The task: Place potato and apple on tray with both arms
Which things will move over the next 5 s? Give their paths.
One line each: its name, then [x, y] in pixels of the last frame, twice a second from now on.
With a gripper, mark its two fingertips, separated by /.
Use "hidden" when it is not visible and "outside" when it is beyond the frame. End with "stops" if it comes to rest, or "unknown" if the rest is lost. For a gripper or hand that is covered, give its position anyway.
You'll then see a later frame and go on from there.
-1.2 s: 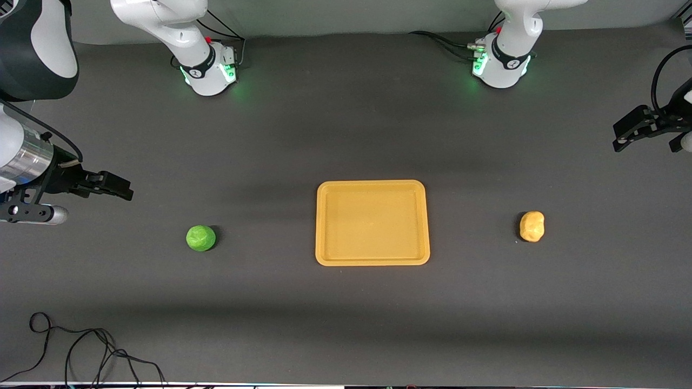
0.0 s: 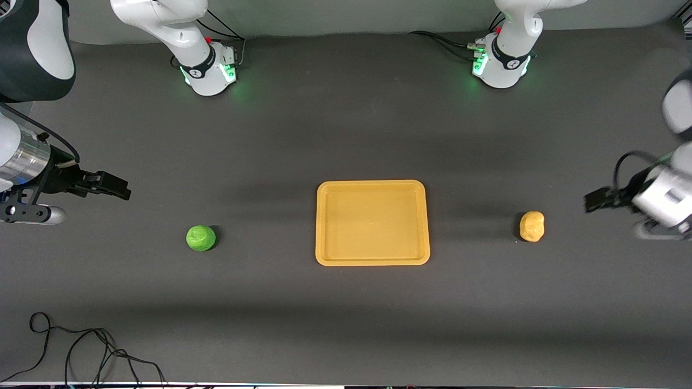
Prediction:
green apple: [200, 238] [200, 238] [200, 238] [200, 238] [200, 238] [194, 232] [189, 226] [226, 226] [277, 227] [318, 228] [340, 227]
yellow potato: [532, 226] [532, 226] [532, 226] [532, 226] [532, 226] [478, 223] [422, 220] [409, 220] stops
robot's left gripper: [587, 210]/[629, 210] [552, 231]/[587, 232] [524, 238]/[555, 239] [520, 233]/[548, 235] [522, 233]/[541, 234] [488, 224]/[509, 223] [408, 219]/[427, 216] [403, 225]/[421, 222] [401, 227]/[429, 222] [449, 232]/[482, 224] [585, 197]/[625, 194]
robot's right gripper: [89, 193]/[128, 196] [126, 216]/[161, 218] [162, 229]/[193, 229] [181, 236]/[210, 237] [188, 239]/[211, 241] [167, 231]/[190, 233] [165, 225]/[190, 227] [210, 222]/[234, 226] [265, 220]/[287, 226] [320, 220]/[340, 229] [346, 216]/[365, 224]

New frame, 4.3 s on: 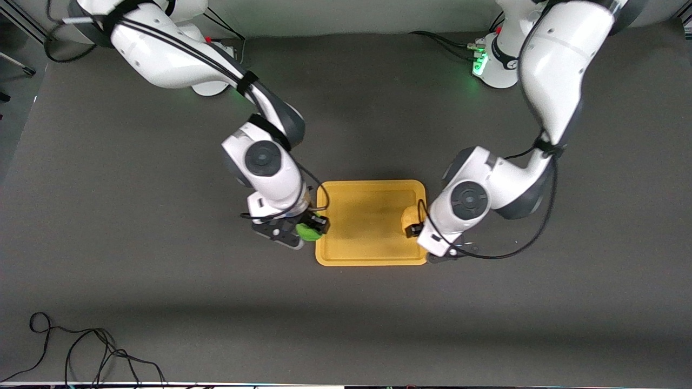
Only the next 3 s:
green apple: [310, 228] [332, 228] [354, 227] stops
robot's left gripper: [416, 234]/[446, 227] [546, 208]/[585, 203] [597, 188]/[639, 185] [602, 163]/[650, 161] [595, 166]/[642, 165] stops
robot's right gripper: [300, 223]/[321, 231] [344, 213]/[364, 221] [346, 221]/[365, 229] [334, 219]/[362, 231] [265, 211]/[297, 227] [156, 212]/[194, 219] [89, 186]/[127, 191]

